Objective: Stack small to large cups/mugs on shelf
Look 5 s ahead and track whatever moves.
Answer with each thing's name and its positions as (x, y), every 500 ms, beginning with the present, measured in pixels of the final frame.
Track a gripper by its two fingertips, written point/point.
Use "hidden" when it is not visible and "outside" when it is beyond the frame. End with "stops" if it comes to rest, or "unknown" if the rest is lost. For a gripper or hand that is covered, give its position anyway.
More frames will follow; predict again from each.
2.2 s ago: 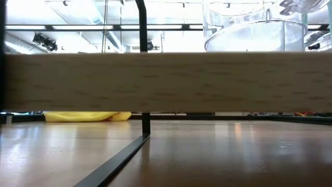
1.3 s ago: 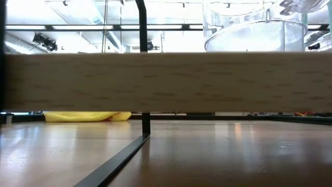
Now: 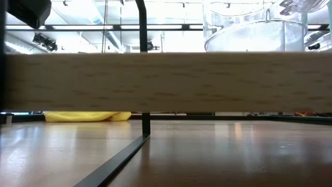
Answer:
translucent lilac plastic cup: hidden (4, 91) (68, 68) (130, 64) (174, 72) hidden (194, 88) (194, 90) (195, 91) (194, 95) (197, 97)
left gripper: outside (1, 73)/(7, 72) (60, 54)/(67, 53) (118, 53)/(125, 52) (162, 65)/(169, 64) (178, 75)/(185, 75) (176, 83)/(182, 83) (176, 85)/(182, 85) (176, 86)/(183, 86) (176, 90)/(182, 90) (175, 92)/(192, 91)
right gripper: outside outside outside outside outside (297, 18)/(313, 26) (290, 18)/(309, 24) (285, 14)/(305, 17) (283, 13)/(303, 15) (282, 13)/(303, 15) (280, 13)/(300, 15)

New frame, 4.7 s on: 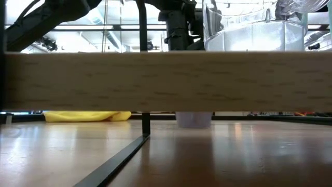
left gripper: (175, 92)/(182, 92) (170, 87)/(192, 85) (146, 54)/(169, 59) (124, 16)/(147, 31) (105, 45)/(128, 54) (85, 73)/(109, 77) (70, 97)/(93, 96) (71, 98)/(94, 97) (73, 97)/(96, 95) stops
right gripper: (281, 13)/(302, 15) (274, 15)/(294, 16) (246, 23)/(268, 23) (225, 34)/(248, 34) (219, 51)/(242, 51) (213, 69)/(236, 69) (208, 84)/(231, 84) (207, 85)/(229, 85) (205, 87)/(227, 87) (203, 93)/(220, 95) (210, 94)/(217, 96)

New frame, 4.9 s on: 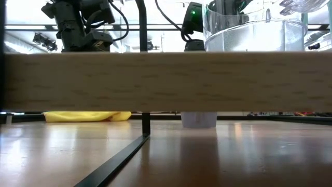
translucent lilac plastic cup: (199, 97) (199, 97) (198, 96) (197, 95) (210, 76) (237, 36) (253, 7) hidden hidden hidden hidden
right gripper: (210, 95)/(217, 96) (210, 94)/(217, 95) (210, 92)/(217, 93) (209, 89)/(216, 90) (221, 72)/(228, 73) (248, 31)/(255, 31) (266, 3)/(273, 3) outside outside outside outside

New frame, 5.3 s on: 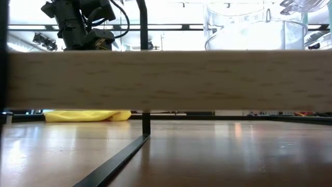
wooden shelf with black metal frame: (168, 81) (179, 82) (188, 83) stops
large clear mug: (256, 25) (263, 26) (269, 27) stops
left gripper: (75, 95)/(98, 92) (75, 95)/(98, 92) (75, 95)/(98, 92) (75, 94)/(98, 92) (80, 76)/(109, 74) (91, 36)/(131, 35) outside outside outside outside outside

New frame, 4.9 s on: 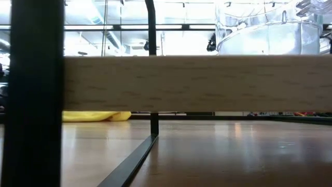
left gripper: outside outside outside outside (45, 33)/(68, 30) (49, 36)/(73, 33) stops
right gripper: outside outside outside outside (302, 20)/(325, 25) (297, 33)/(321, 36) (295, 36)/(320, 38) stops

